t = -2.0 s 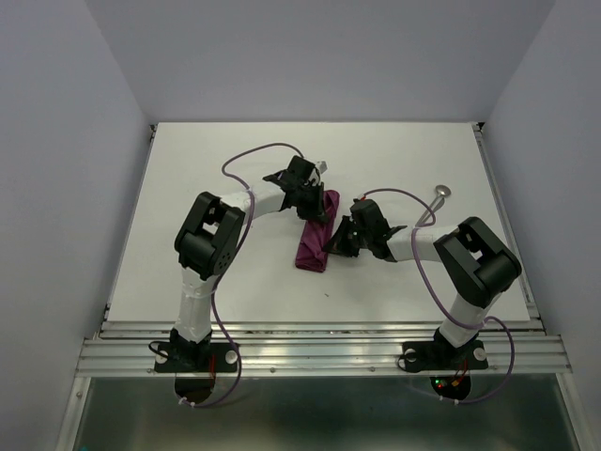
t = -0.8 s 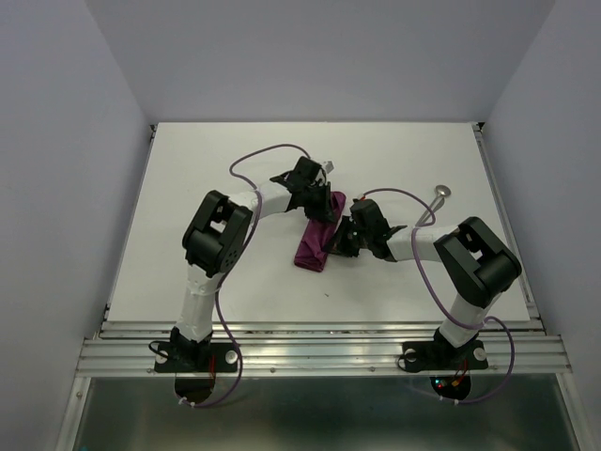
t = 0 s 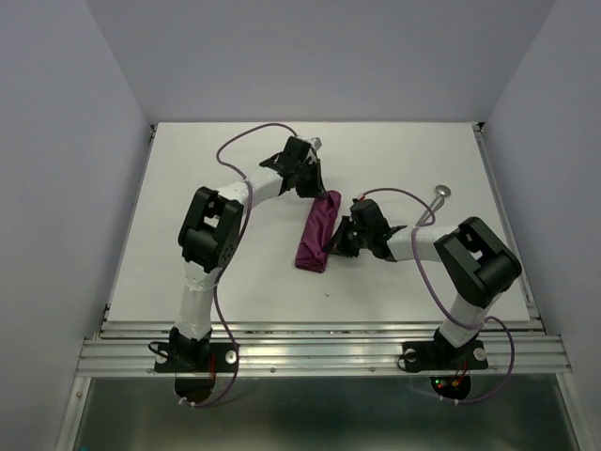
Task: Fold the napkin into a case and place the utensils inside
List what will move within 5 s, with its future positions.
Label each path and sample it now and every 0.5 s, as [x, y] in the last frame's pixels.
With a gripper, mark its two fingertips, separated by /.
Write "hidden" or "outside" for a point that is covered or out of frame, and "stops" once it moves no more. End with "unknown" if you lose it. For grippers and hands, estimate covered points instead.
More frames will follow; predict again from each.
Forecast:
purple napkin: [317, 231] [318, 232] [318, 232] [316, 232] [316, 232] [316, 232] [316, 232] [323, 231] [349, 236] [371, 238] [367, 243]
robot's left gripper: [326, 196]/[326, 196] [328, 202]/[328, 202] [328, 195]/[328, 195] [323, 196]/[323, 196] [319, 222]/[343, 226] [320, 236]/[336, 241] [322, 240]/[330, 243] [329, 240]/[329, 240] [353, 242]/[353, 242] [370, 240]/[370, 240] [361, 245]/[361, 245]
robot's right gripper: [323, 250]/[323, 250] [324, 250]/[324, 250] [320, 246]/[326, 249] [334, 229]/[346, 237] [370, 212]/[383, 222] [378, 214]/[391, 225] [379, 215]/[392, 226] [379, 214]/[392, 225] [388, 206]/[402, 217] [400, 199]/[415, 210] [400, 201]/[415, 213]

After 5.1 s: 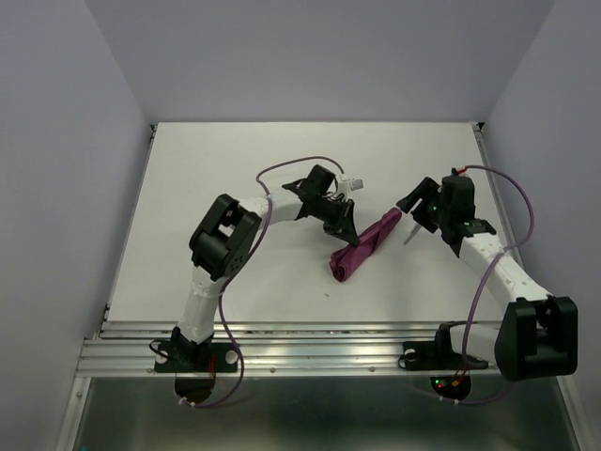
purple napkin: [365, 244] [358, 241] [353, 241] [349, 239] [349, 238] [347, 236] [346, 233] [338, 224] stops
robot's left gripper: [359, 244]/[359, 244] [350, 241]/[350, 241] [338, 239]/[347, 240] [321, 226]/[333, 227] [323, 245]/[323, 245] [321, 251]/[321, 251] [323, 253]/[323, 253] [315, 246]/[315, 246] [332, 236]/[332, 236] [343, 256]/[343, 256] [343, 234]/[343, 234]
robot's right gripper: [399, 202]/[414, 214] [394, 215]/[399, 219] [379, 219]/[379, 219] [364, 212]/[364, 212] [359, 209]/[359, 209] [367, 207]/[367, 207] [360, 205]/[360, 205] [332, 196]/[332, 196] [377, 179]/[382, 181] [429, 215]/[441, 223] [429, 206]/[436, 211]

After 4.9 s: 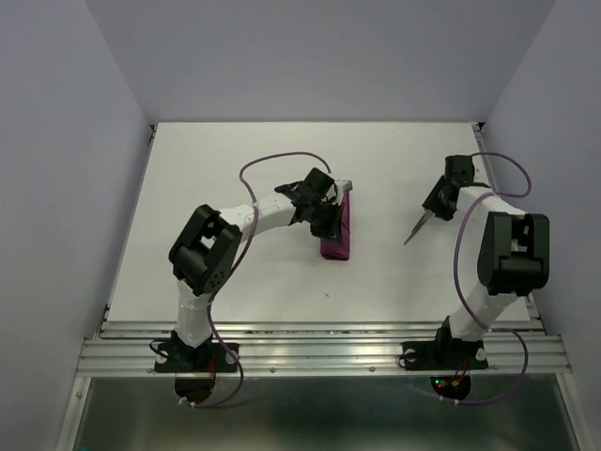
purple napkin: [336, 222] [335, 221] [335, 221] [335, 221] [335, 221] [335, 221] [335, 221] [335, 221] [323, 222] [301, 235] [301, 235]
metal spoon: [431, 208] [429, 208] [417, 209] [390, 213] [374, 215] stops
robot's left gripper: [342, 243]/[342, 243] [342, 227]/[342, 227] [329, 225]/[329, 225] [326, 228]/[326, 228] [326, 229]/[326, 229] [326, 230]/[326, 230] [324, 232]/[324, 232] [321, 222]/[321, 222] [278, 199]/[278, 199] [261, 198]/[261, 198] [264, 199]/[264, 199]
robot's right gripper: [429, 209]/[437, 214] [430, 206]/[432, 207] [424, 200]/[424, 200] [387, 199]/[395, 209] [396, 202]/[404, 210] [369, 199]/[383, 202] [368, 201]/[371, 201] [376, 202]/[378, 203] [329, 193]/[331, 193] [307, 203]/[310, 202] [381, 209]/[398, 210]

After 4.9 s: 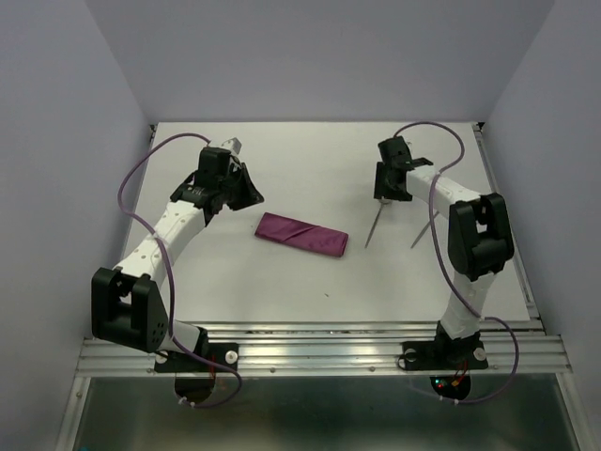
metal spoon: [377, 218] [368, 211] [363, 198] [364, 189] [364, 190] [364, 190] [364, 190] [365, 189] [367, 194] [347, 198] [344, 227]
robot's left gripper: [263, 199]/[263, 199] [266, 199]/[266, 199] [263, 202]/[263, 202] [263, 204]/[263, 204] [270, 213]/[270, 213] [273, 211]/[273, 211] [275, 216]/[275, 216] [275, 215]/[275, 215] [265, 200]/[265, 200] [258, 219]/[258, 219] [258, 226]/[258, 226]
robot's right gripper: [379, 198]/[395, 200] [378, 235]/[385, 235] [347, 197]/[354, 197] [349, 194]/[360, 191] [361, 183]/[376, 178] [368, 188]/[376, 185] [365, 191]/[374, 188] [366, 193]/[370, 192] [370, 195]/[370, 195] [359, 198]/[359, 198] [343, 226]/[343, 226]

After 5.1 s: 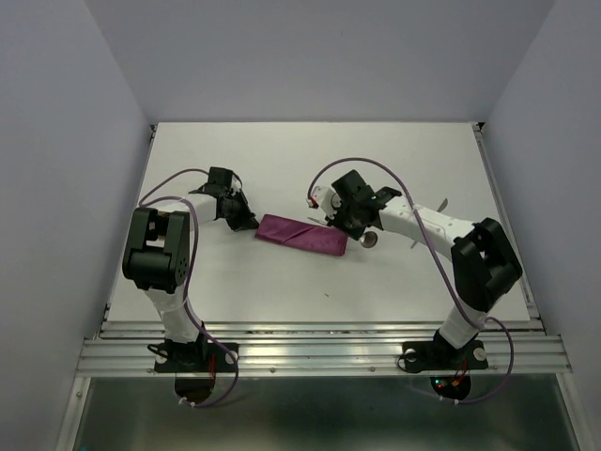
metal spoon: [344, 231] [346, 242] [343, 240] [333, 235] [327, 232] [322, 229] stops
robot's right gripper: [346, 234]/[346, 234] [351, 244]/[351, 244] [347, 241]/[347, 241] [337, 237]/[337, 237] [331, 233]/[331, 233] [323, 230]/[323, 230] [317, 229]/[317, 229] [316, 230]/[316, 225] [321, 231]/[324, 220] [361, 189]/[384, 178] [417, 222]/[441, 236]

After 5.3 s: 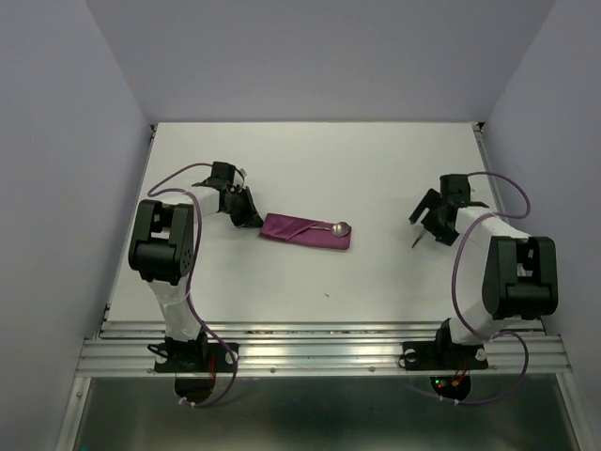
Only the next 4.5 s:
slim metal fork: [429, 224] [412, 199] [398, 183] [394, 179] [391, 181] [387, 209] [373, 212] [373, 210] [373, 210] [377, 216]
robot's right gripper: [414, 222]/[436, 237] [386, 193]/[404, 204] [382, 174]/[400, 175] [395, 149]/[414, 148] [394, 174]/[411, 173] [385, 204]/[400, 203] [380, 204]/[394, 204] [361, 211]/[378, 214] [370, 209]/[377, 210] [377, 212]/[377, 212]

